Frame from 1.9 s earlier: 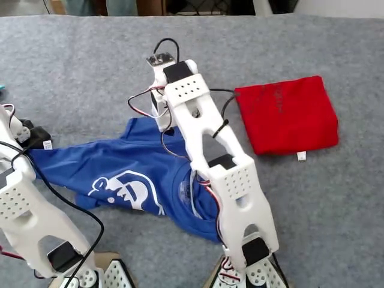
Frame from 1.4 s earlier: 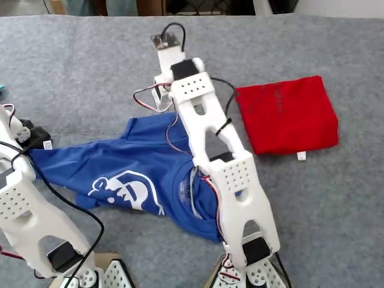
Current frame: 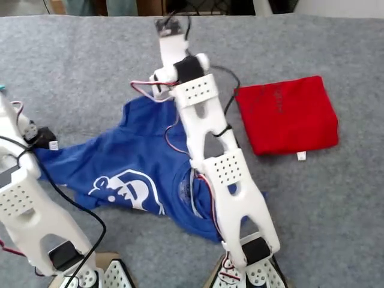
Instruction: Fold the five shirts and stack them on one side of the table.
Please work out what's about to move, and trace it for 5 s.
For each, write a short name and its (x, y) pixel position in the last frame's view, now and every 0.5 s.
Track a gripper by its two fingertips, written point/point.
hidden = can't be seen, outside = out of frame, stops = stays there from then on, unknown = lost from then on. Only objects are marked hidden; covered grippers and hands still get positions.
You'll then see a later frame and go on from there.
blue printed T-shirt: (153, 168) (146, 132) (144, 92) (207, 129) (203, 136) (141, 92) (130, 85) (144, 112) (144, 122) (144, 121) (140, 110)
left gripper: (33, 151)/(37, 148) (13, 107)/(19, 103) (0, 79)/(2, 74) (0, 229)/(0, 224) (0, 170)/(2, 165) (0, 71)/(4, 66) (15, 45)/(21, 42) (36, 90)/(41, 87) (51, 133)/(57, 131) (51, 131)/(57, 128) (26, 85)/(30, 82)
right gripper: (169, 100)/(175, 98) (194, 35)/(202, 34) (235, 0)/(247, 0) (320, 9)/(335, 13) (312, 10)/(325, 14) (229, 2)/(238, 2) (200, 0)/(207, 0) (201, 40)/(207, 38) (206, 78)/(212, 75) (209, 78)/(215, 76) (223, 44)/(231, 43)

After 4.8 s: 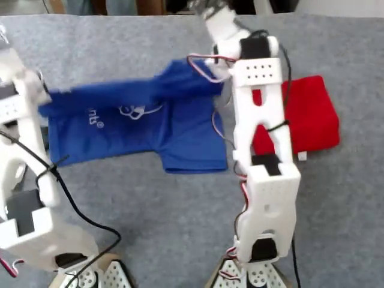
blue printed T-shirt: (143, 118) (136, 98) (178, 115) (211, 142) (240, 173) (184, 158) (139, 130) (121, 113) (131, 120) (137, 146) (139, 150)
left gripper: (38, 99)/(44, 96) (6, 63)/(9, 60) (0, 123)/(4, 120) (0, 192)/(1, 188) (0, 231)/(0, 225) (0, 197)/(0, 193) (0, 118)/(3, 115) (6, 68)/(11, 65) (20, 80)/(26, 78) (37, 131)/(43, 128) (57, 171)/(63, 169)
right gripper: (213, 67)/(219, 64) (238, 11)/(248, 11) (284, 11)/(297, 7) (322, 40)/(339, 36) (365, 32)/(376, 30) (281, 15)/(293, 10) (218, 8)/(227, 4) (186, 6)/(194, 3) (186, 20)/(193, 17) (193, 73)/(199, 70) (196, 107)/(202, 104)

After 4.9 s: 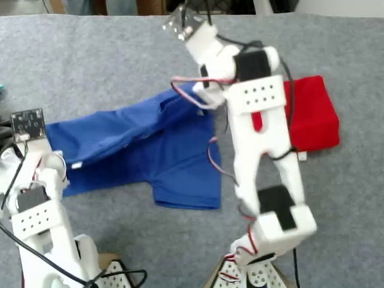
left gripper: (56, 168)/(62, 166) (59, 182)/(65, 181) (57, 189)/(63, 187) (55, 196)/(61, 194) (39, 190)/(50, 187) (24, 184)/(40, 179) (20, 166)/(40, 160) (33, 137)/(54, 131) (37, 135)/(56, 129) (32, 128)/(48, 120) (31, 124)/(48, 116)
right gripper: (195, 94)/(202, 91) (199, 163)/(205, 158) (197, 178)/(203, 173) (195, 193)/(200, 188) (199, 191)/(208, 183) (203, 189)/(215, 178) (201, 168)/(216, 156) (194, 126)/(212, 115) (205, 112)/(222, 103) (206, 104)/(224, 97) (191, 105)/(209, 97)

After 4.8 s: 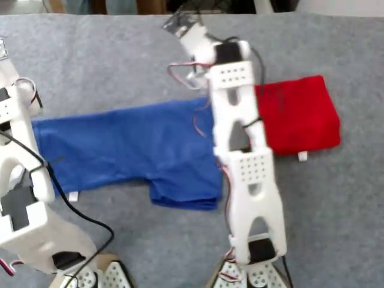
left gripper: (27, 121)/(43, 113) (38, 129)/(53, 121) (42, 132)/(57, 125) (41, 132)/(56, 125) (40, 132)/(53, 124) (37, 130)/(51, 123) (33, 124)/(46, 116) (24, 132)/(34, 125) (21, 133)/(30, 127) stops
right gripper: (196, 99)/(214, 91) (201, 107)/(218, 99) (201, 107)/(219, 100) (201, 103)/(219, 96) (207, 98)/(225, 91) (209, 101)/(225, 92) (196, 129)/(204, 114) (182, 187)/(186, 169) (178, 196)/(182, 179) (175, 200)/(179, 182) (173, 202)/(177, 184)

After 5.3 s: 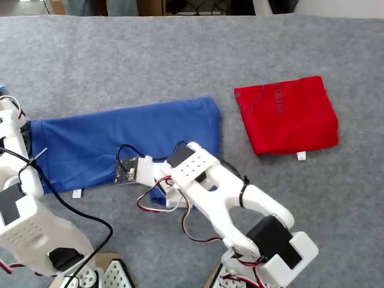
blue printed T-shirt: (133, 150) (133, 150) (133, 150) (133, 150) (133, 150) (133, 151) (133, 151) (132, 151) (129, 148) (124, 145) (124, 145)
right gripper: (172, 203)/(176, 185) (173, 204)/(177, 188) (174, 203)/(177, 189) (173, 204)/(176, 191) (172, 205)/(175, 193) (171, 205)/(174, 195) (170, 203)/(171, 197) (171, 194)/(172, 189) (170, 169)/(172, 164) (166, 140)/(167, 135) (163, 136)/(164, 129)

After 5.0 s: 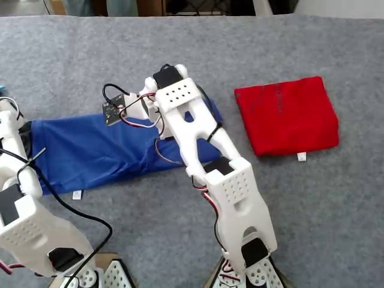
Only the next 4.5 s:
blue printed T-shirt: (124, 145) (124, 145) (124, 145) (124, 145) (124, 145) (124, 145) (126, 144) (127, 144) (128, 144) (142, 141)
left gripper: (20, 134)/(28, 128) (20, 134)/(28, 128) (20, 134)/(28, 128) (20, 134)/(28, 128) (20, 134)/(28, 128) (9, 146)/(17, 129) (22, 149)/(29, 136) (36, 152)/(40, 143) (49, 155)/(52, 151) (80, 141)/(83, 136)
right gripper: (163, 136)/(164, 129) (151, 142)/(152, 128) (157, 133)/(161, 120) (166, 121)/(175, 109) (184, 119)/(196, 110) (196, 94)/(211, 85) (197, 93)/(212, 83) (199, 93)/(213, 82) (200, 92)/(214, 81) (217, 67)/(236, 54)

